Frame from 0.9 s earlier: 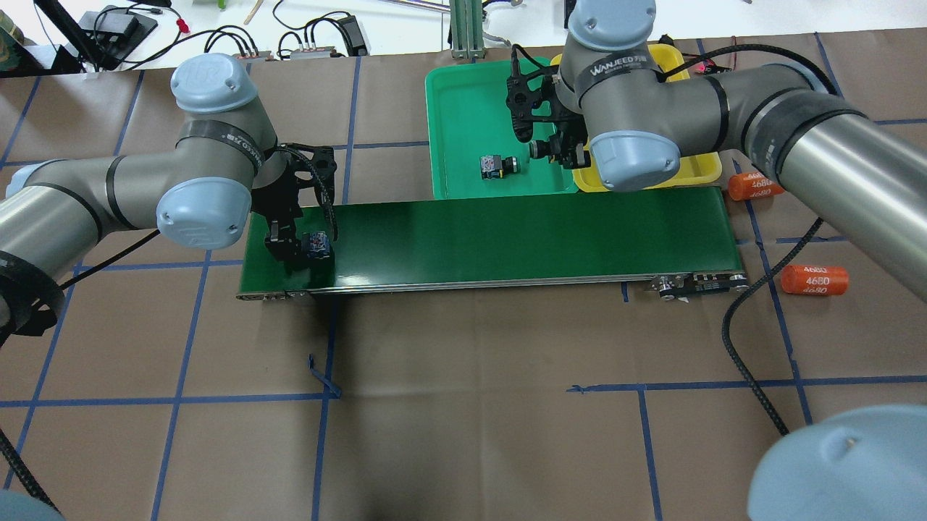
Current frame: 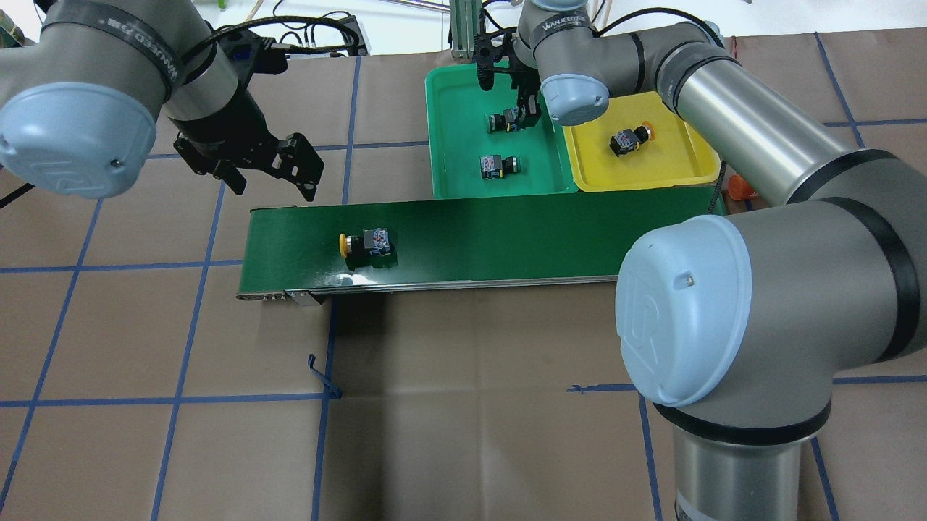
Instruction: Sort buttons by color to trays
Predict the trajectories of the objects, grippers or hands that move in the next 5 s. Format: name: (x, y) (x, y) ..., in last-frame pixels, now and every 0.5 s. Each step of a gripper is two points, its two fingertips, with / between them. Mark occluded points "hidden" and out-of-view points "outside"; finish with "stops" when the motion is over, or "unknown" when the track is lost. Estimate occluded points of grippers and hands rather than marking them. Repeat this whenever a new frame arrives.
yellow-capped push button: (365, 243) (397, 242) (425, 240) (447, 239) (477, 239) (501, 230) (534, 213) (573, 164) (610, 103) (624, 102) (621, 112)
robot's left gripper: (251, 193)/(310, 199) (226, 191)/(298, 183) (229, 166)/(301, 163) (229, 156)/(300, 158) stops
robot's right gripper: (524, 117)/(520, 86) (539, 132)/(533, 89) (552, 176)/(544, 130) (505, 215)/(502, 166) (488, 258)/(484, 210) (517, 261)/(512, 220) (548, 225)/(545, 203) (585, 150)/(581, 128) (614, 102)/(609, 82) (628, 105)/(624, 87) (630, 102)/(627, 57)

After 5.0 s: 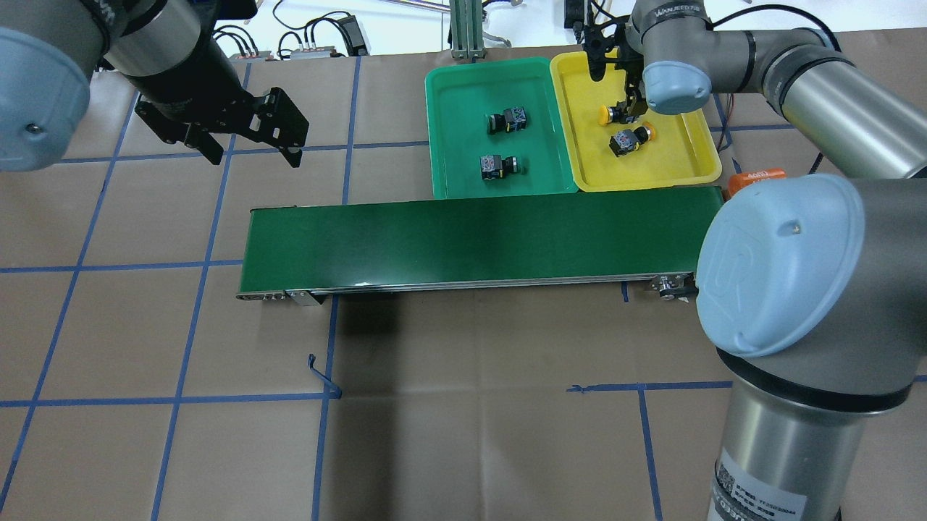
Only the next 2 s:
robot's right gripper: (630, 102)/(628, 57) (628, 115)/(659, 77) (634, 113)/(699, 97) (634, 148)/(712, 139) (642, 168)/(720, 161)

